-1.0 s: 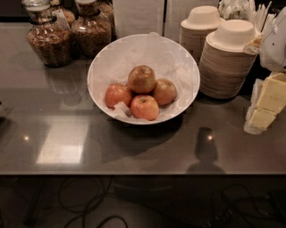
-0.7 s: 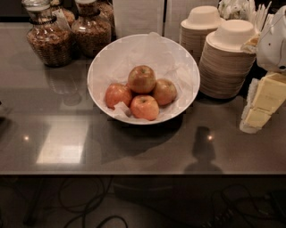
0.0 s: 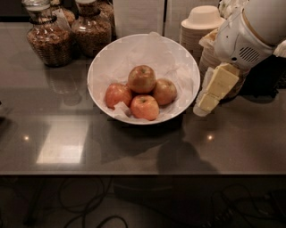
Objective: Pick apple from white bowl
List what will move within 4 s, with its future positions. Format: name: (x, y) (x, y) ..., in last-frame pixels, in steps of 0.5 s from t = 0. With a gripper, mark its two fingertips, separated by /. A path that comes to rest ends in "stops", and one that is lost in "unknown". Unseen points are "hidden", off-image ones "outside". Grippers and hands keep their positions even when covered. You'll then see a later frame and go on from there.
robot gripper: (200, 114)/(200, 45) (195, 113)/(196, 45) (175, 110)/(177, 47) (157, 107)/(159, 50) (151, 106)/(152, 53) (146, 105)/(145, 56) (140, 99)/(141, 62) (136, 94)/(137, 68) (135, 92)/(137, 69)

